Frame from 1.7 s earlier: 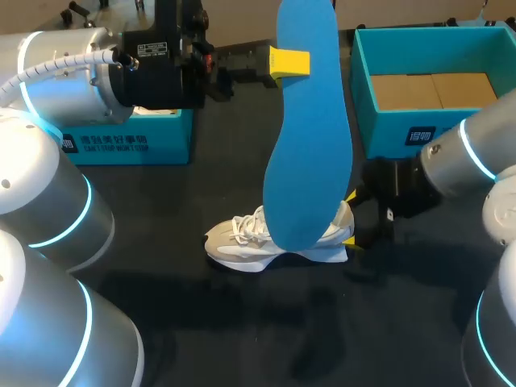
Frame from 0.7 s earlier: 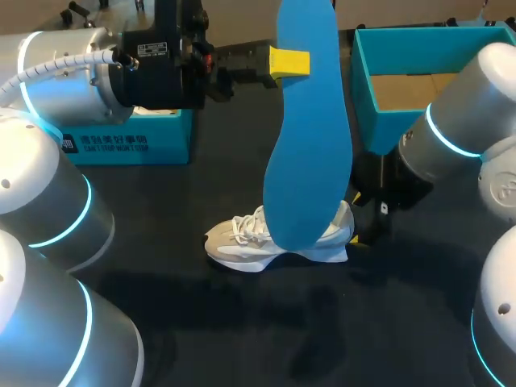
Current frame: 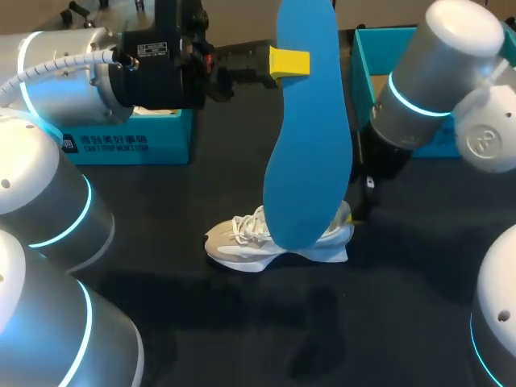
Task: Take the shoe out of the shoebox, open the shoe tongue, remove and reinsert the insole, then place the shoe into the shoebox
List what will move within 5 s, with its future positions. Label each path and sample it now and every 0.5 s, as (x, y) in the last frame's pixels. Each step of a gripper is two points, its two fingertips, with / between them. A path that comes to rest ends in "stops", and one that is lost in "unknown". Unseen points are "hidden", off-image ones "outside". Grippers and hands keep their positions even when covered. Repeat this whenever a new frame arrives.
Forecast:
white and beige sneaker: (279, 238) (279, 238) (279, 238) (279, 238) (279, 238) (279, 238) (279, 237) (278, 235) (276, 227) (276, 217) (282, 214)
robot's right gripper: (351, 221)/(348, 185) (341, 228)/(339, 190) (338, 228)/(336, 190) (334, 222)/(331, 184) (320, 218)/(315, 183) (307, 225)/(301, 192) (302, 220)/(301, 208) (301, 218)/(301, 216) (304, 212)/(305, 211) (304, 212)/(305, 211) (308, 212)/(309, 211)

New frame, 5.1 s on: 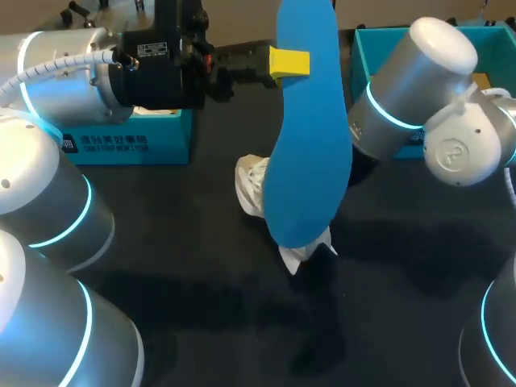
white and beige sneaker: (284, 211) (300, 196) (295, 200) (290, 203) stops
robot's right gripper: (308, 210)/(309, 210) (315, 201)/(317, 201) (302, 200)/(304, 200) (302, 210)/(304, 210) (285, 206)/(306, 210) (288, 190)/(325, 199) (300, 195)/(334, 205) (305, 175)/(335, 189) (332, 135)/(349, 156) (338, 115)/(350, 140) (336, 102)/(343, 132)

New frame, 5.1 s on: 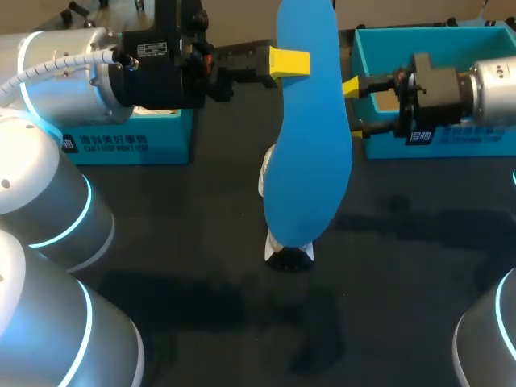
blue and black insole: (309, 124) (309, 124) (304, 119) (285, 109) (274, 99) (275, 91) (264, 108) (261, 118) (268, 134) (281, 131) (289, 135)
robot's left gripper: (310, 65)/(310, 63) (310, 65)/(310, 63) (311, 68)/(311, 67) (280, 77)/(280, 78) (267, 77)/(267, 80) (269, 80)/(268, 83) (255, 108)/(254, 111) (252, 128)/(252, 130) (262, 145)/(262, 147) (277, 146)/(276, 147) (284, 149)/(284, 150)
robot's right gripper: (336, 96)/(340, 127) (325, 80)/(328, 114) (323, 84)/(326, 118) (323, 84)/(326, 118) (324, 84)/(327, 118) (324, 84)/(327, 118) (324, 84)/(327, 118) (324, 84)/(327, 118) (316, 90)/(319, 126) (302, 94)/(306, 131) (298, 104)/(300, 120)

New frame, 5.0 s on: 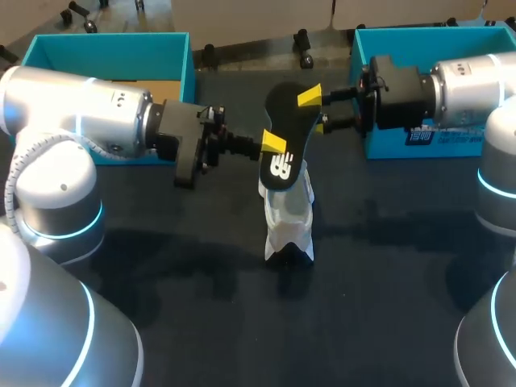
blue and black insole: (289, 135) (289, 123) (295, 131) (297, 137) stops
robot's left gripper: (284, 149)/(284, 150) (287, 147)/(286, 150) (280, 128)/(266, 155) (277, 103)/(249, 134) (290, 84)/(250, 112) (299, 67)/(249, 88) (311, 58)/(255, 69) (319, 55)/(261, 59) (325, 55)/(266, 59) (321, 58)/(265, 68) (301, 62)/(250, 81)
robot's right gripper: (298, 104)/(300, 120) (300, 111)/(300, 113) (307, 117)/(307, 119) (307, 125)/(307, 126) stops

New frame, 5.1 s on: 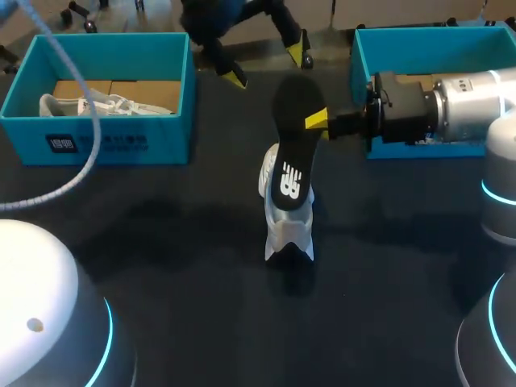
blue and black insole: (296, 141) (302, 140) (304, 139) (306, 138) (304, 137) (296, 129) (282, 132) (275, 136) (275, 136) (274, 143) (268, 158)
robot's left gripper: (296, 63)/(247, 84) (283, 61)/(246, 93) (266, 72)/(246, 111) (255, 83)/(246, 123) (254, 86)/(246, 126) (256, 91)/(254, 130) (272, 93)/(272, 126) (281, 99)/(280, 120) (284, 106)/(284, 116) (285, 115)/(285, 118) (282, 133)/(281, 136)
robot's right gripper: (306, 126)/(306, 127) (312, 124)/(313, 126) (315, 124)/(315, 125) (315, 123)/(316, 124) (314, 121)/(314, 122) (306, 113)/(306, 114) (291, 116)/(291, 117) (284, 120)/(284, 121) (284, 120)/(284, 121) (286, 114)/(289, 127) (300, 125)/(318, 140)

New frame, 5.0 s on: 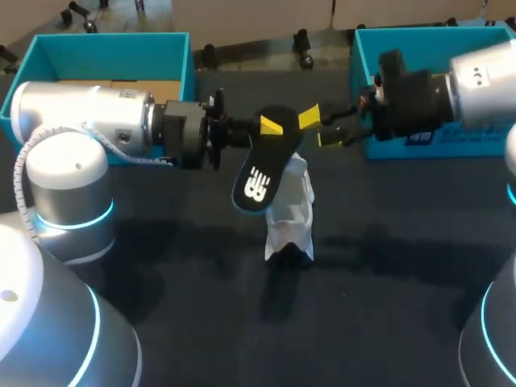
blue and black insole: (268, 158) (264, 159) (261, 160) (257, 161) (253, 162) (249, 169) (246, 176) (245, 185) (246, 193) (252, 202) (257, 206)
robot's left gripper: (282, 133)/(281, 136) (277, 135)/(277, 139) (277, 135)/(277, 138) (276, 136)/(276, 139) (268, 141)/(268, 144) (262, 149)/(262, 153) (258, 162)/(258, 165) (257, 169)/(257, 173) (253, 179)/(253, 183) (261, 194)/(260, 198) (265, 197)/(264, 200)
robot's right gripper: (300, 125)/(318, 140) (313, 120)/(337, 131) (313, 125)/(338, 134) (336, 143)/(358, 137) (353, 157)/(373, 137) (356, 158)/(374, 134) (361, 181)/(374, 143) (350, 175)/(363, 140) (353, 188)/(361, 147) (351, 203)/(356, 161) (347, 204)/(353, 165)

